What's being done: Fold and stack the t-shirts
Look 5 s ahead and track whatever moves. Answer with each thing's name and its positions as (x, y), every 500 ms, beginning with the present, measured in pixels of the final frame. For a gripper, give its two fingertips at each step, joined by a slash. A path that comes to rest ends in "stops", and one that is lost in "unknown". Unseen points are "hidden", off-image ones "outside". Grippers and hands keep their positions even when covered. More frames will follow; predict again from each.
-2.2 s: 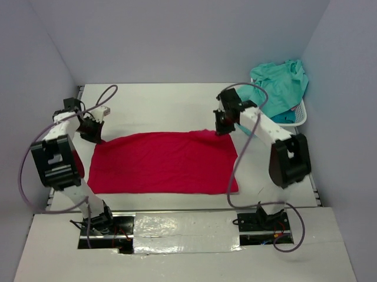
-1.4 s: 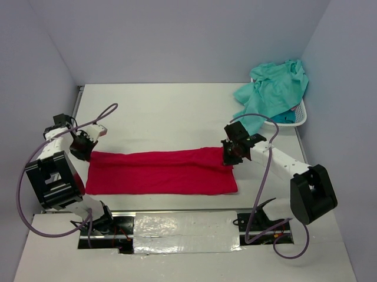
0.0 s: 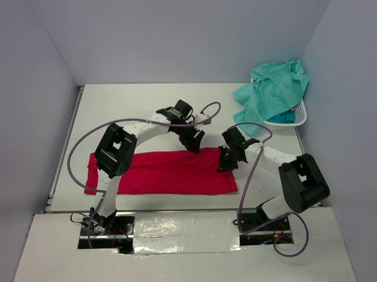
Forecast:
robot's left gripper: (195, 147)/(199, 153) (203, 148)/(206, 151) (203, 152)/(203, 152) (202, 148)/(204, 151) (201, 152)/(202, 153) (198, 158)/(198, 158) (191, 179)/(191, 179) (187, 188)/(187, 188) stops
robot's right gripper: (218, 171)/(218, 171) (219, 171)/(219, 171) (219, 171)/(219, 171) (220, 170)/(220, 170) (220, 170)/(220, 170) (222, 170)/(222, 170) (218, 180)/(228, 181) (222, 168)/(222, 168) (212, 181)/(220, 182) (214, 183)/(220, 184) (221, 185)/(221, 185)

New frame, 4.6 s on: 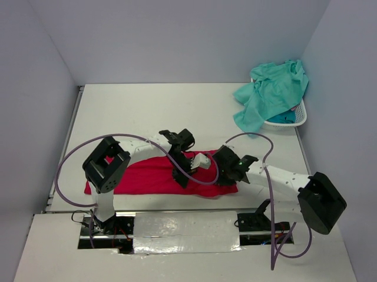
red t-shirt: (164, 173) (164, 173) (164, 173) (164, 173) (164, 173) (164, 173) (164, 173) (163, 173) (164, 166) (165, 153) (166, 142)
robot's left gripper: (186, 188)/(186, 188) (187, 186)/(187, 186) (190, 174)/(190, 174) (186, 170)/(186, 170) (186, 165)/(188, 168) (175, 150)/(178, 154) (94, 144)/(103, 144) (88, 154)/(98, 154) (85, 148)/(95, 148) (84, 142)/(94, 143) (106, 140)/(115, 143)
robot's right gripper: (216, 183)/(219, 184) (221, 186)/(221, 186) (227, 180)/(227, 180) (228, 172)/(228, 172) (223, 161)/(237, 164) (222, 167)/(222, 167) (218, 165)/(233, 169) (221, 184)/(236, 191) (229, 183)/(229, 183) (217, 129)/(217, 129) (209, 98)/(218, 100)

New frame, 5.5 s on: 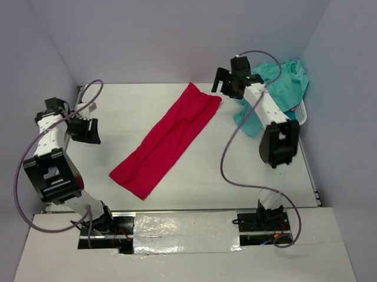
red t-shirt: (166, 142) (166, 142) (166, 142) (167, 142) (176, 146) (187, 149) (187, 150) (187, 150) (187, 150) stops
robot's left gripper: (91, 140)/(101, 142) (80, 148)/(92, 150) (83, 148)/(95, 150) (84, 147)/(95, 149) (114, 139)/(120, 144) (148, 176)/(142, 187) (148, 193)/(139, 202) (162, 198)/(146, 207) (159, 202)/(159, 202) stops
robot's right gripper: (212, 91)/(229, 96) (170, 175)/(170, 175) (139, 188)/(152, 193) (144, 194)/(144, 194) (182, 199)/(182, 199) (196, 205)/(203, 207) (181, 177)/(181, 177) (166, 184)/(166, 184) (168, 191)/(168, 191) (180, 194)/(180, 194) (183, 192)/(191, 190)

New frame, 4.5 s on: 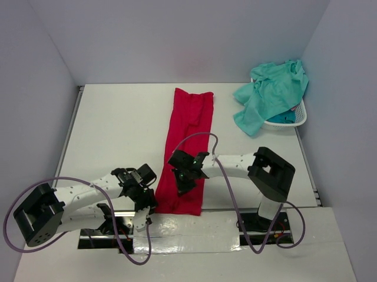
red t-shirt: (186, 152) (186, 153) (186, 153) (187, 150) (188, 136) (189, 129) stops
robot's left gripper: (156, 206)/(156, 206) (157, 205)/(157, 205) (160, 203)/(160, 203) (161, 202)/(161, 202) (169, 164)/(169, 164) (172, 134)/(172, 134) (175, 118)/(175, 118) (173, 114)/(175, 116) (164, 105)/(169, 109) (152, 105)/(156, 109) (153, 107)/(158, 110)
robot's right gripper: (179, 194)/(179, 194) (183, 191)/(189, 190) (192, 210)/(204, 210) (193, 208)/(193, 208) (201, 162)/(201, 162) (204, 138)/(204, 138) (204, 131)/(204, 131) (207, 117)/(214, 120) (190, 134)/(190, 134) (187, 135)/(187, 135) (201, 107)/(201, 107)

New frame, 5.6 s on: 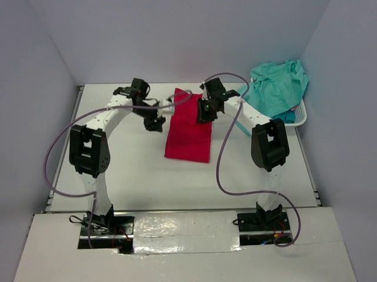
red t-shirt: (190, 127) (190, 127) (190, 127) (191, 127) (189, 139) (190, 148) (191, 147) (192, 145) (193, 144) stops
robot's left gripper: (163, 123)/(163, 132) (173, 149)/(167, 161) (174, 152)/(168, 162) (171, 155)/(171, 155) (165, 162)/(165, 162) (170, 143)/(170, 143) (177, 124)/(177, 124) (178, 120)/(179, 122) (167, 104)/(172, 109) (181, 123)/(181, 123) (174, 111)/(180, 115)
robot's right gripper: (197, 123)/(201, 123) (201, 161)/(210, 164) (199, 159)/(207, 162) (203, 160)/(203, 160) (204, 166)/(204, 166) (213, 161)/(213, 161) (215, 142)/(215, 142) (214, 133)/(217, 135) (219, 121)/(220, 121) (212, 136)/(212, 136) (214, 124)/(214, 124)

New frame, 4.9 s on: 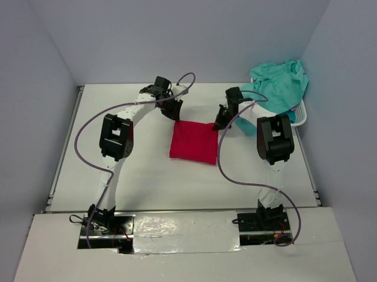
red t-shirt: (194, 142) (194, 142) (183, 135) (171, 128) (160, 121) (112, 108) (107, 103) (103, 101) stops
robot's left gripper: (177, 118)/(179, 120) (163, 108)/(174, 114) (169, 139)/(180, 142) (177, 145)/(177, 145) (145, 124)/(145, 124) (96, 113)/(97, 113) (88, 103)/(88, 103) (77, 104)/(89, 106) (72, 99)/(89, 102) (69, 88)/(87, 92) (80, 88)/(98, 94)
robot's right gripper: (213, 129)/(213, 129) (214, 118)/(219, 120) (214, 144)/(220, 146) (218, 136)/(225, 138) (226, 125)/(233, 126) (229, 123)/(235, 124) (231, 121)/(238, 123) (255, 89)/(264, 94) (251, 96)/(258, 102) (253, 95)/(256, 98) (261, 94)/(262, 95)

